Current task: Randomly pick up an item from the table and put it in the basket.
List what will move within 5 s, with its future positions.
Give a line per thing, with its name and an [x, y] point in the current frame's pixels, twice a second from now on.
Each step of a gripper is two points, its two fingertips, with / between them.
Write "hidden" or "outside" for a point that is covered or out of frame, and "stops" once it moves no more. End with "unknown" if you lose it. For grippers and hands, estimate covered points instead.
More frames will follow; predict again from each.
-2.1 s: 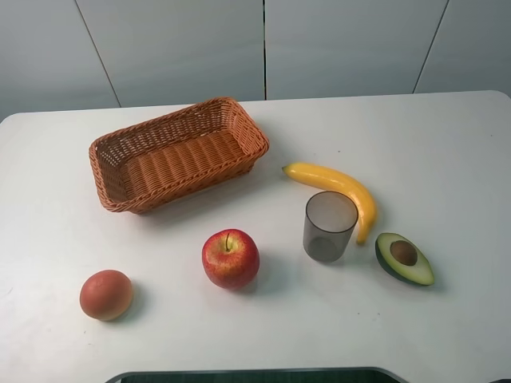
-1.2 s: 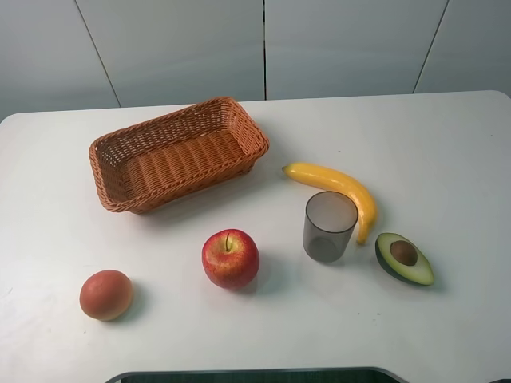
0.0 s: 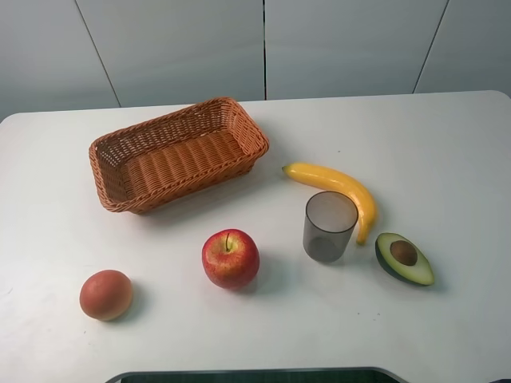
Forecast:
black robot gripper: outside outside outside [464, 172]/[509, 174] [356, 189]/[426, 182] [257, 234]/[286, 218] [230, 266]/[249, 249] [226, 274]/[246, 252] [221, 283]/[243, 255] stops

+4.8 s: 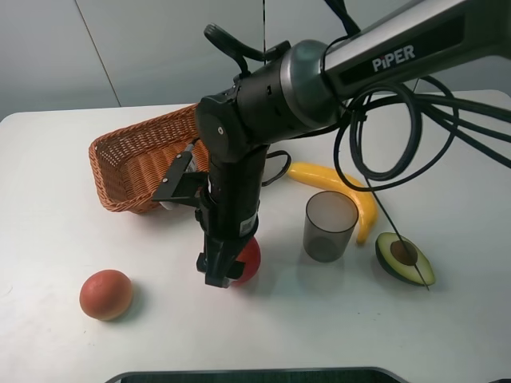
red apple: [232, 257] [233, 257] [226, 203] [204, 104] [199, 115] [203, 135] [203, 141] stops
black robot gripper: [220, 285]/[240, 254] [220, 286]/[241, 254] [205, 225]/[241, 195] [180, 115]/[225, 95] [179, 127]/[219, 111] [184, 148]/[223, 129] [183, 149]/[230, 125] [202, 132]/[253, 109] outside outside outside

